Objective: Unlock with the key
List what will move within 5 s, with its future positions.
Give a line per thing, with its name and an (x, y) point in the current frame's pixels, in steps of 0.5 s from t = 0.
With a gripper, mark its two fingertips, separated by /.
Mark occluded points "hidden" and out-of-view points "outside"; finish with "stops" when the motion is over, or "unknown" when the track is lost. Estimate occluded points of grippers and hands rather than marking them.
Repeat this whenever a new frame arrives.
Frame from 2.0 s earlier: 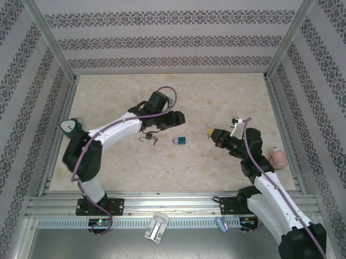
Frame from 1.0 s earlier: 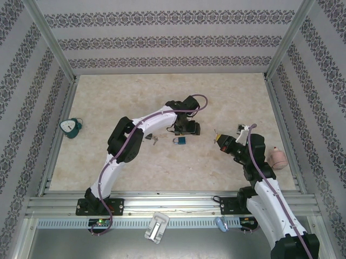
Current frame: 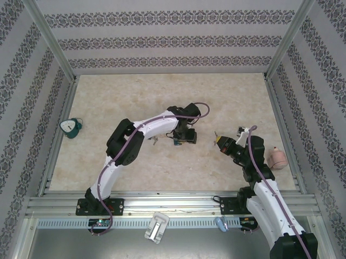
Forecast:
blue padlock: (178, 140) (176, 140) (176, 140) (176, 140) (176, 141) (176, 141) (169, 141) hidden hidden (164, 126) (165, 126)
silver keys on a ring: (216, 138) (215, 139) (213, 138) (213, 139) (213, 139) (213, 139) (207, 143) (198, 143) (188, 141) (181, 139) (174, 139)
robot's left gripper: (184, 142)/(192, 143) (179, 138)/(189, 139) (173, 136)/(186, 139) (173, 138)/(182, 141) (172, 141)/(179, 143) (172, 141)/(179, 144) (170, 142)/(175, 144) (160, 132)/(165, 132) (162, 126)/(167, 124) stops
robot's right gripper: (217, 138)/(217, 138) (217, 139)/(217, 139) (215, 139)/(215, 139) (214, 139)/(215, 139) (214, 138)/(215, 139) (214, 139)/(215, 139) (211, 142)/(211, 142) (199, 143)/(200, 143) (189, 139)/(189, 139) (181, 138)/(181, 138) (174, 142)/(174, 142)

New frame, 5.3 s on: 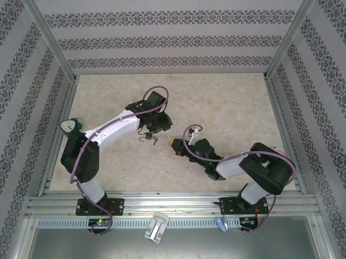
silver keys on a ring: (170, 139) (170, 139) (170, 138) (170, 138) (170, 137) (169, 136) (168, 135) (168, 134) stops
robot's right gripper: (171, 140)/(171, 140) (171, 139)/(171, 139) (171, 138)/(171, 138) (172, 138)/(172, 138) (171, 137)/(171, 137) (170, 136)/(170, 136) (169, 135)/(169, 135) (169, 133)/(169, 133) (169, 131)/(170, 131) (171, 131)/(171, 131) (171, 130)/(172, 130)

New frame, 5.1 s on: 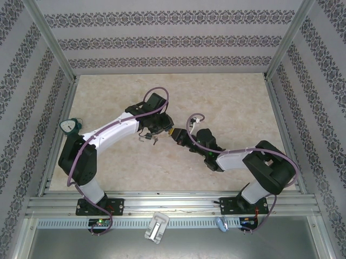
blue padlock: (167, 127) (166, 129) (167, 130) (166, 130) (165, 130) (165, 129) (164, 128) (163, 125) (163, 121) stops
robot's left gripper: (166, 128)/(170, 125) (165, 130)/(170, 128) (165, 131)/(170, 129) (165, 132)/(170, 129) (165, 132)/(169, 130) (164, 131)/(169, 128) (164, 130)/(168, 128) (163, 127)/(166, 124) (163, 124)/(166, 121) (164, 121)/(166, 118) (164, 119)/(166, 116)
robot's right gripper: (171, 130)/(172, 130) (175, 136)/(178, 137) (171, 134)/(173, 135) (171, 135)/(173, 136) (170, 133)/(170, 133) (169, 132)/(170, 133) (169, 132)/(169, 132) (168, 129)/(168, 129) (168, 127)/(168, 127) (168, 123)/(168, 123) (169, 122)/(169, 122)

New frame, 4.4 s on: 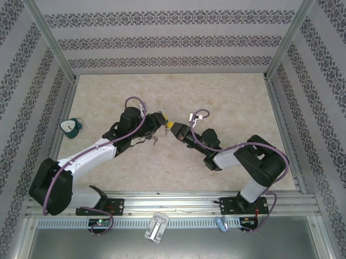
blue padlock: (164, 119) (164, 119) (163, 120) (160, 126) (161, 127) (164, 126) (166, 124) (170, 123) (175, 124) (173, 129) (171, 133)
silver keys on a ring: (168, 128) (168, 128) (167, 129) (163, 134) (164, 135) (167, 134) (170, 132) (174, 131) (180, 132) (179, 137) (179, 140)
robot's left gripper: (163, 121)/(166, 118) (164, 119)/(166, 116) (162, 121)/(165, 118) (158, 129)/(162, 125) (161, 129)/(164, 125) (163, 129)/(167, 125) (166, 125)/(170, 122) (167, 126)/(172, 120) (157, 124)/(163, 118) (155, 132)/(162, 127) (157, 133)/(164, 129)
robot's right gripper: (168, 124)/(168, 124) (169, 122)/(169, 122) (170, 125)/(171, 125) (171, 135)/(176, 134) (166, 135)/(173, 133) (163, 132)/(169, 130) (165, 128)/(168, 127) (169, 128)/(171, 128) (178, 129)/(179, 129) (176, 136)/(177, 135) (174, 139)/(175, 138)

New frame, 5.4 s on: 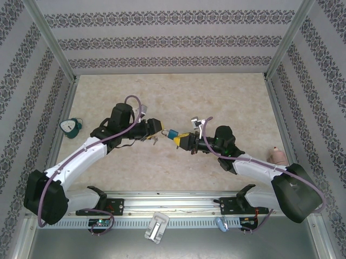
blue padlock: (171, 134) (169, 137) (170, 135) (171, 132) (176, 128) (180, 126) (179, 129) (179, 129) (180, 129) (182, 130) (183, 131)
silver keys on a ring: (178, 141) (177, 143) (178, 141) (179, 139) (182, 135) (185, 133) (183, 135) (183, 135) (185, 136) (188, 136) (190, 137)
robot's left gripper: (157, 131)/(163, 128) (162, 122)/(168, 119) (165, 126)/(169, 123) (165, 127)/(168, 125) (157, 126)/(163, 124) (152, 133)/(158, 129) (152, 133)/(158, 129) (153, 133)/(158, 130) (152, 135)/(158, 131) (151, 136)/(157, 132) (143, 137)/(152, 131)
robot's right gripper: (174, 139)/(175, 139) (173, 142)/(173, 142) (172, 140)/(173, 140) (175, 136)/(175, 135) (180, 131)/(180, 131) (184, 131)/(184, 131) (180, 131)/(181, 131) (181, 131)/(182, 132) (183, 131)/(185, 134) (193, 134)/(198, 139) (204, 132)/(215, 140)

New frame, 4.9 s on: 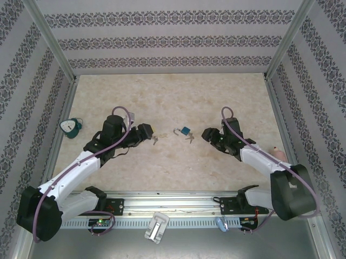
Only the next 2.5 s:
robot's left gripper: (147, 135)/(154, 130) (118, 134)/(134, 125) (91, 128)/(112, 123) (91, 128)/(109, 124) (96, 126)/(115, 123) (97, 121)/(116, 118)
robot's right gripper: (204, 135)/(211, 140) (211, 127)/(229, 133) (225, 113)/(245, 116) (234, 121)/(254, 125) (228, 120)/(247, 123) (228, 118)/(247, 120)

